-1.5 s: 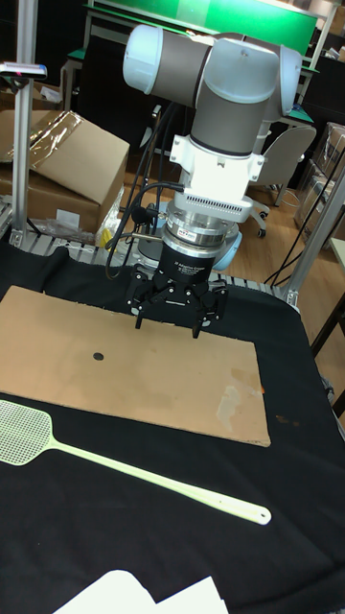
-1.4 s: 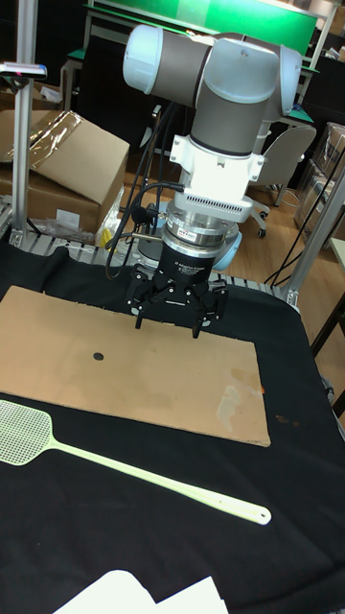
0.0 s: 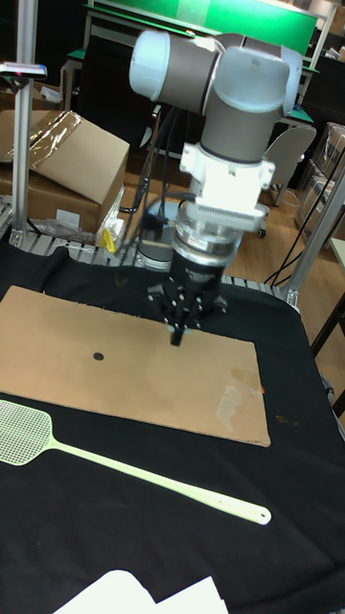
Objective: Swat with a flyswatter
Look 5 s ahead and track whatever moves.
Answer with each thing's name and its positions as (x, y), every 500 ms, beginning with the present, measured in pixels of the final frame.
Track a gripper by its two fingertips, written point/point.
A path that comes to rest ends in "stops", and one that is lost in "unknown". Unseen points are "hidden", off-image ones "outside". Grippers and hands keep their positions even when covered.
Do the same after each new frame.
black two-finger gripper: (173, 344)/(177, 345) (183, 369)/(187, 370) (192, 395)/(196, 395) (195, 404)/(199, 404) (195, 404)/(199, 404) (192, 401)/(196, 401) (178, 426)/(192, 421) (166, 454)/(188, 443) (166, 468)/(182, 452) (161, 473)/(174, 454) (157, 468)/(170, 450)

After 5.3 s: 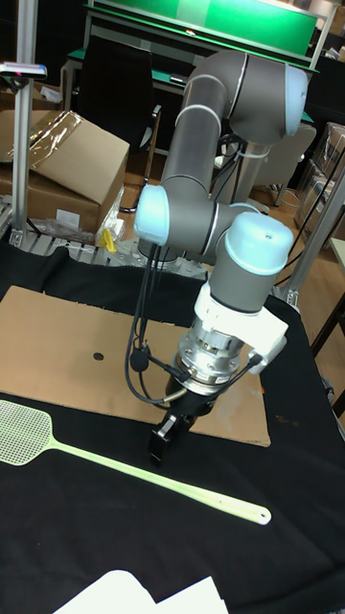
light green flyswatter: (111, 463) (111, 463) (111, 463) (111, 464) (111, 463) (115, 456) (120, 454) (128, 461) (128, 449) (125, 423) (130, 412)
black two-finger gripper: (156, 465)/(168, 447) (161, 480)/(171, 460) (166, 494)/(174, 474) (166, 499)/(172, 479) (164, 499)/(171, 481) (164, 494)/(169, 482) (170, 491)/(173, 483) (183, 493)/(185, 485) (177, 483)/(181, 476) (162, 462)/(167, 457) (155, 452)/(162, 447)

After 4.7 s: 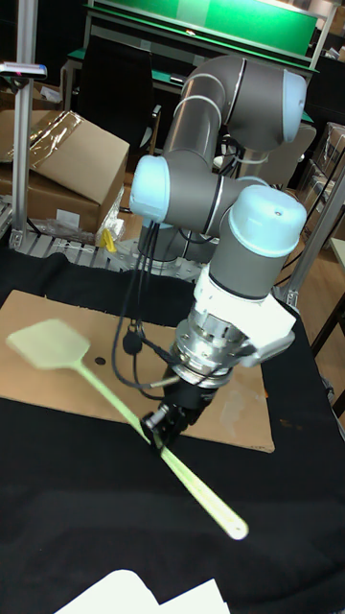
light green flyswatter: (124, 413) (134, 411) (143, 409) (151, 410) (151, 422) (151, 434) (153, 447) (162, 465) (165, 468) (157, 447) (146, 430)
black two-finger gripper: (155, 454)/(162, 449) (155, 450)/(162, 446) (154, 447)/(162, 443) (155, 447)/(163, 444) (159, 459)/(167, 456) (163, 472)/(171, 468) (168, 486)/(176, 481) (178, 504)/(186, 500) (180, 507)/(189, 502) (170, 484)/(178, 481) (155, 468)/(164, 464)

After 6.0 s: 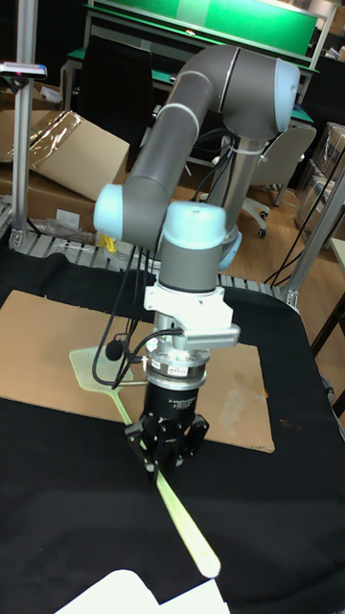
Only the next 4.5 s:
light green flyswatter: (141, 442) (141, 447) (144, 440) (151, 423) (155, 417) (160, 418) (166, 419) (165, 427) stops
black two-finger gripper: (153, 483)/(161, 480) (153, 491)/(162, 487) (153, 481)/(162, 478) (153, 460)/(163, 458) (153, 451)/(164, 451) (154, 452)/(167, 453) (155, 452)/(171, 454) (158, 455)/(182, 459) (150, 450)/(175, 454) (146, 447)/(171, 450)

